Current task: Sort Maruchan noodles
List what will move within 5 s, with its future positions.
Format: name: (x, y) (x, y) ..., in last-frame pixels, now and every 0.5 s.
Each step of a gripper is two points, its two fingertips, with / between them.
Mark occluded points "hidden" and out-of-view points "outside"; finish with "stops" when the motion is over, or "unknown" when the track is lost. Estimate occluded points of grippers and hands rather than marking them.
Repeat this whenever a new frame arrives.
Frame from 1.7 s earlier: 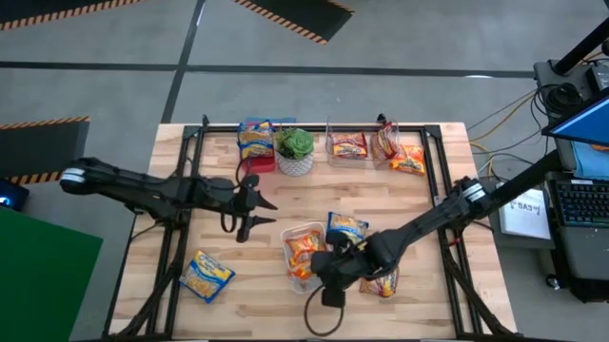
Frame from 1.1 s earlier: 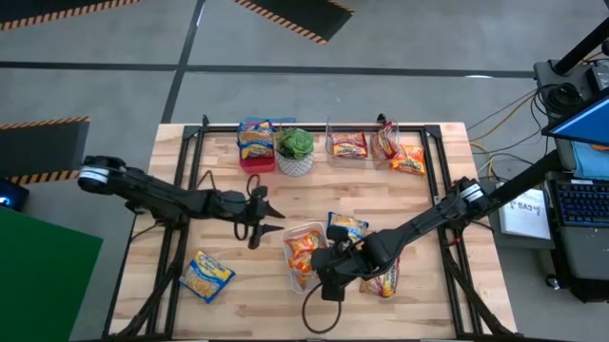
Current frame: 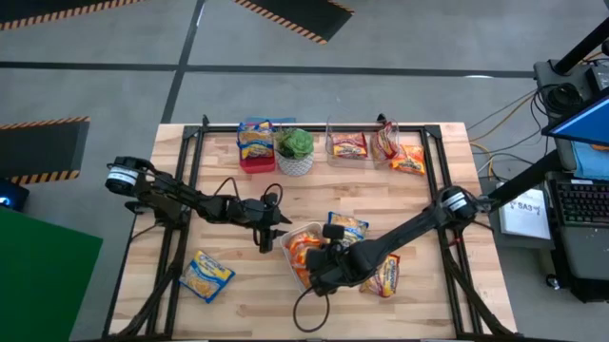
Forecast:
robot's left gripper: (291, 225)/(291, 234) (291, 225)/(291, 234) (291, 226)/(291, 234) (291, 226)/(290, 234) (291, 226)/(290, 234) (291, 222)/(290, 231) (289, 223)/(288, 232) (286, 221)/(284, 230) (284, 216)/(283, 226) (287, 204)/(285, 215) (288, 202)/(286, 213)
robot's right gripper: (316, 254)/(316, 253) (315, 258)/(317, 250) (313, 260)/(315, 252) (312, 260)/(312, 260) (311, 258)/(311, 258) (313, 256)/(313, 256) (312, 258)/(314, 250) (319, 254)/(321, 241) (340, 234)/(343, 221) (353, 230)/(355, 221) (354, 232)/(356, 224)

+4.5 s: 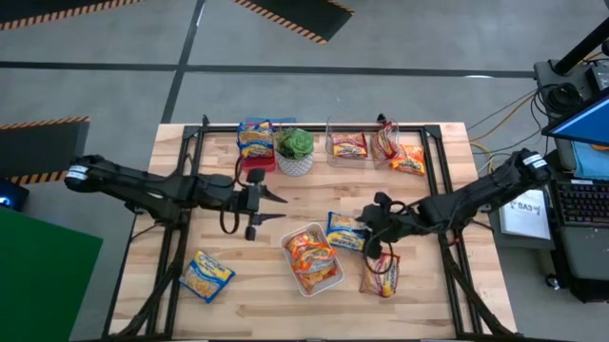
blue noodle packet: (346, 232) (346, 232) (346, 230) (345, 228) (346, 225) (348, 221) (349, 219) (350, 218) (348, 215) (334, 204) (323, 196)
robot's left gripper: (287, 204)/(285, 215) (288, 202)/(286, 213) (288, 201)/(287, 211) (288, 201)/(287, 211) (288, 200)/(287, 211) (294, 203)/(293, 214) (294, 203)/(292, 214) (294, 203)/(292, 214) (294, 203)/(292, 214) (294, 202)/(294, 213) (298, 196)/(298, 212)
robot's right gripper: (353, 230)/(355, 221) (354, 232)/(356, 224) (350, 247)/(352, 231) (350, 236)/(351, 230) (350, 219)/(350, 219) (344, 197)/(344, 197) (352, 216)/(354, 209) (354, 233)/(358, 218) (354, 226)/(355, 224) (349, 204)/(349, 204) (327, 200)/(327, 200)

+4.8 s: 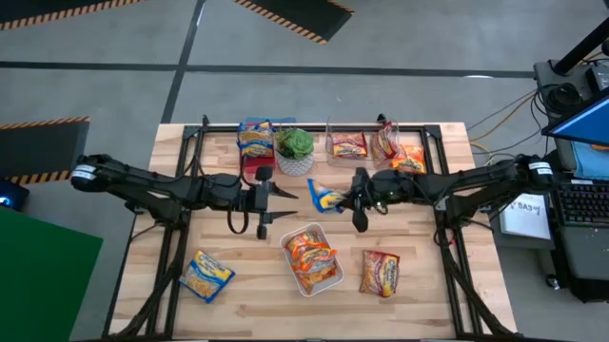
blue noodle packet: (326, 197) (317, 196) (316, 197) (315, 197) (314, 198) (307, 191) (283, 157) (260, 146) (259, 147) stops
robot's left gripper: (298, 199)/(297, 210) (311, 199)/(309, 221) (319, 196)/(319, 212) (318, 195)/(318, 201) (317, 196)/(318, 201) (308, 184)/(309, 189) (276, 151)/(279, 156) (246, 133)/(250, 136) (253, 143)/(255, 147) (261, 149)/(264, 153) (256, 144)/(260, 153)
robot's right gripper: (333, 200)/(333, 200) (323, 200)/(323, 200) (323, 200)/(323, 200) (322, 198)/(322, 193) (322, 200)/(324, 189) (325, 192)/(327, 180) stops

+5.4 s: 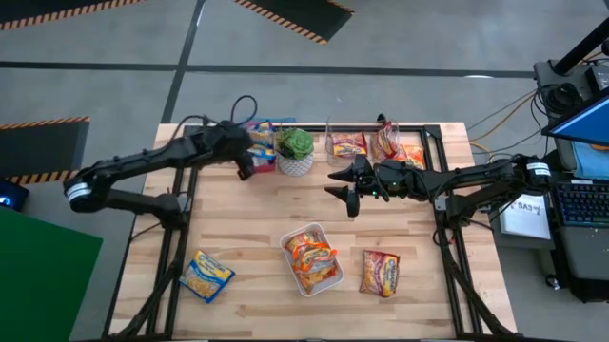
red noodle packet: (380, 274) (380, 274) (380, 274) (379, 272) (376, 260) (362, 223) stops
robot's left gripper: (249, 145)/(254, 154) (257, 157)/(259, 161) (265, 168)/(265, 170) (267, 168)/(267, 170) (267, 172)/(268, 174) stops
robot's right gripper: (325, 187)/(328, 176) (325, 189)/(328, 177) (340, 214)/(346, 208) (382, 270)/(385, 266) (375, 253)/(375, 253) (373, 220)/(375, 219) (365, 215)/(379, 209) (358, 218)/(375, 208) (347, 220)/(363, 211) (357, 232)/(374, 221) (358, 230)/(373, 220)

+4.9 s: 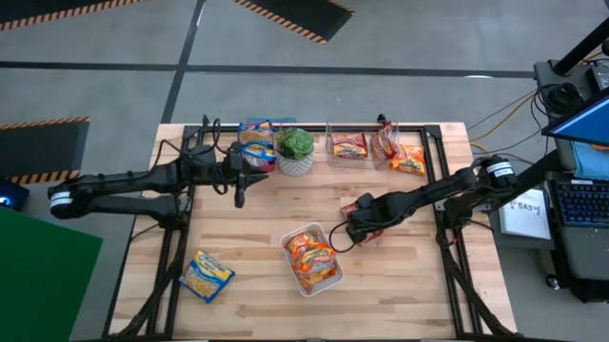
red noodle packet: (362, 223) (363, 222) (364, 221) (364, 221) (364, 223) (364, 223) (364, 222) (364, 219) (365, 207) (367, 184) (370, 161)
robot's right gripper: (358, 230)/(374, 220) (361, 228)/(370, 222) (364, 225)/(366, 224) (360, 214)/(360, 214) (369, 215)/(370, 215) (363, 222)/(378, 216) (359, 230)/(370, 224) (363, 224)/(364, 224) (362, 211)/(362, 211) (358, 155)/(358, 155) (368, 136)/(368, 136)

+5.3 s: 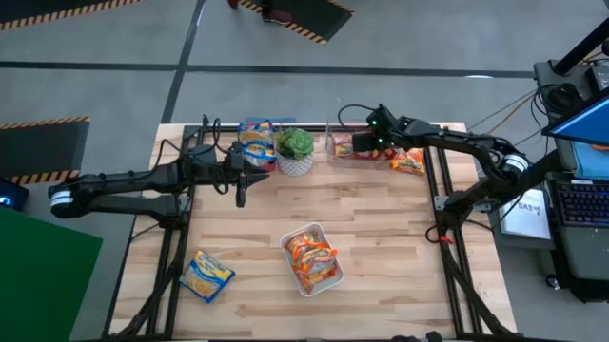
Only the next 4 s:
robot's right gripper: (366, 141)/(368, 141) (369, 128)/(374, 128) (364, 139)/(364, 139) (364, 135)/(364, 135) (367, 143)/(367, 143) (367, 143)/(367, 143) (396, 176)/(396, 176) (411, 163)/(411, 163) (411, 158)/(411, 158)

